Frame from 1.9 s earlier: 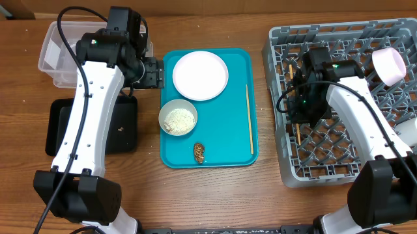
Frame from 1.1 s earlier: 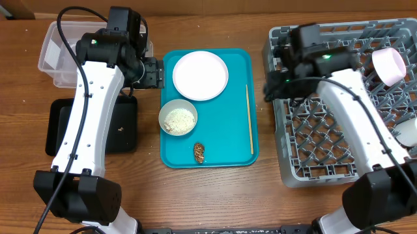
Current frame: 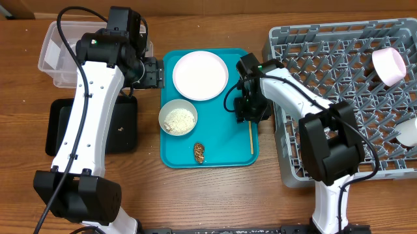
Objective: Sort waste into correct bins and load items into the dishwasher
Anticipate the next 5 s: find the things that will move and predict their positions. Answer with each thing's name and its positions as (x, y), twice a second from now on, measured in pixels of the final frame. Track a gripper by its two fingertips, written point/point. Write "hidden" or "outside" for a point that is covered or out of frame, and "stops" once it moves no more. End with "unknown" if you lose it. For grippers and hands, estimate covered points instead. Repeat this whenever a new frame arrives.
wooden chopstick: (250, 119) (247, 119) (246, 120) (246, 121) (258, 111) (288, 87) (291, 96) hidden hidden hidden hidden
robot's right gripper: (240, 122)/(254, 121) (244, 127)/(251, 126) (247, 127)/(249, 127) (247, 128)/(249, 128) (249, 124)/(249, 124) (286, 94)/(286, 94) (292, 108)/(294, 108) (284, 105)/(296, 105) (240, 64)/(258, 61) (221, 84)/(238, 85) (231, 90)/(237, 91)

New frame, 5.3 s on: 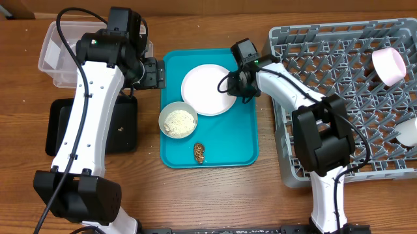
pale pink plate: (209, 90) (226, 66) (302, 33) (374, 41) (371, 55) (367, 69) (367, 76) (369, 78) stops
robot's left gripper: (132, 84)/(162, 82) (132, 84)/(162, 81) (132, 82)/(163, 80) (132, 82)/(163, 79) (132, 82)/(163, 79) (132, 80)/(163, 78) (132, 80)/(164, 78) (144, 84)/(176, 83) (178, 119)/(207, 121) (190, 117)/(213, 121) (192, 120)/(211, 123)
robot's right gripper: (238, 91)/(238, 91) (258, 69)/(258, 69) (343, 32)/(344, 32) (416, 41)/(416, 41) (408, 48)/(409, 48) (385, 65)/(385, 65) (360, 67)/(381, 66) (305, 83)/(340, 85) (298, 81)/(329, 87) stops

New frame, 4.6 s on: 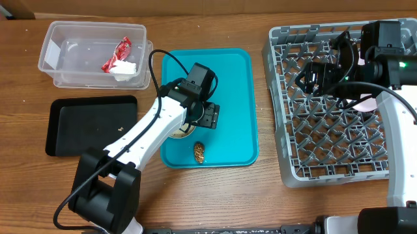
small white bowl: (178, 120) (178, 120) (178, 120) (180, 120) (178, 117) (177, 111) (145, 110) (121, 116) (112, 110) (98, 100) (98, 99)
white rice: (179, 124) (179, 124) (179, 124) (180, 123) (179, 120) (177, 114) (142, 114) (117, 121) (109, 123) (94, 133) (94, 133)
robot's left gripper: (190, 116)/(213, 120) (193, 119)/(211, 122) (196, 122)/(208, 124) (198, 122)/(201, 122) (197, 121)/(197, 121) (195, 114)/(195, 114) (161, 108)/(161, 108) (132, 107)/(132, 107) (114, 105)/(114, 105) (94, 97)/(94, 97) (93, 95)/(93, 95)

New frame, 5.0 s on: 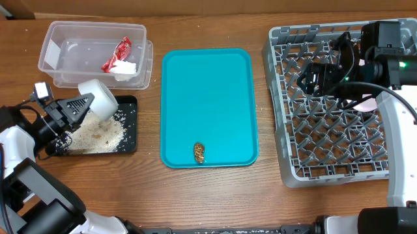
small white bowl: (98, 99) (97, 101) (151, 104) (206, 108) (212, 107) stops
white rice: (94, 133) (94, 133) (94, 132) (94, 131) (94, 131) (94, 131) (94, 131) (94, 127) (95, 122) stops
black rectangular tray: (92, 125) (92, 125) (92, 125) (92, 125) (92, 125) (92, 125) (92, 125) (93, 121) (94, 117) stops
robot's left gripper: (93, 95)/(93, 95) (92, 95)/(92, 94) (161, 100)/(161, 100) (219, 113)/(219, 113) (178, 108)/(193, 109) (96, 147)/(96, 147) (84, 167)/(84, 167) (92, 154)/(92, 154) (96, 158)/(98, 154) (113, 137)/(125, 127) (139, 129)/(160, 124)
robot's right gripper: (299, 83)/(330, 89) (299, 83)/(330, 88) (299, 83)/(330, 88) (299, 83)/(330, 88) (295, 80)/(326, 85) (287, 80)/(318, 84) (288, 80)/(319, 84) (288, 81)/(319, 84) (288, 80)/(319, 84) (258, 75)/(287, 73) (228, 106)/(247, 106)

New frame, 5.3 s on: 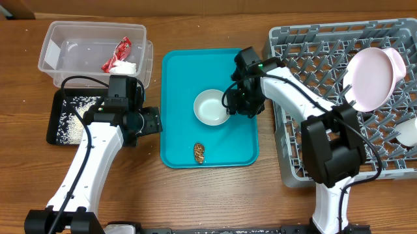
small white bowl: (212, 107) (220, 113) (265, 53) (334, 39) (344, 49) (322, 65) (310, 77) (306, 81) stops
robot's left gripper: (138, 128)/(159, 123) (137, 128)/(159, 123) (137, 126)/(159, 121) (137, 126)/(159, 120) (137, 125)/(159, 120) (137, 125)/(159, 120) (137, 126)/(159, 120) (146, 126)/(169, 122) (183, 145)/(207, 148) (190, 157)/(204, 159) (195, 153)/(197, 153)
robot's right gripper: (229, 113)/(242, 113) (237, 115)/(237, 115) (291, 51)/(291, 51) (371, 46)/(372, 46) (349, 63)/(349, 63) (328, 80)/(331, 81) (305, 90)/(328, 94) (268, 85)/(299, 87) (292, 88)/(323, 95) stops

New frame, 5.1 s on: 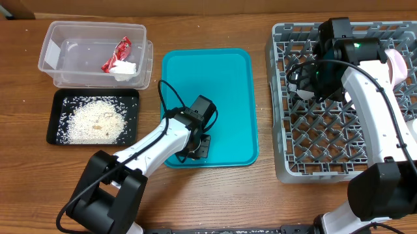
brown food scrap: (195, 152) hidden hidden hidden (116, 118) hidden hidden (116, 118) stops
robot's left gripper: (192, 153)/(195, 153) (147, 126)/(149, 126) (112, 117)/(114, 116) (110, 121)/(120, 116) (115, 82)/(132, 76) (131, 126)/(150, 121) (123, 131)/(144, 127) (105, 151)/(144, 147) (107, 159)/(145, 155) stops
robot's right gripper: (292, 88)/(322, 95) (292, 88)/(322, 95) (292, 88)/(322, 96) (292, 88)/(322, 95) (261, 65)/(290, 67) (274, 101)/(305, 106) (291, 97)/(327, 98) (309, 130)/(348, 133) (309, 133)/(347, 136) (314, 133)/(353, 135) (311, 129)/(348, 128)

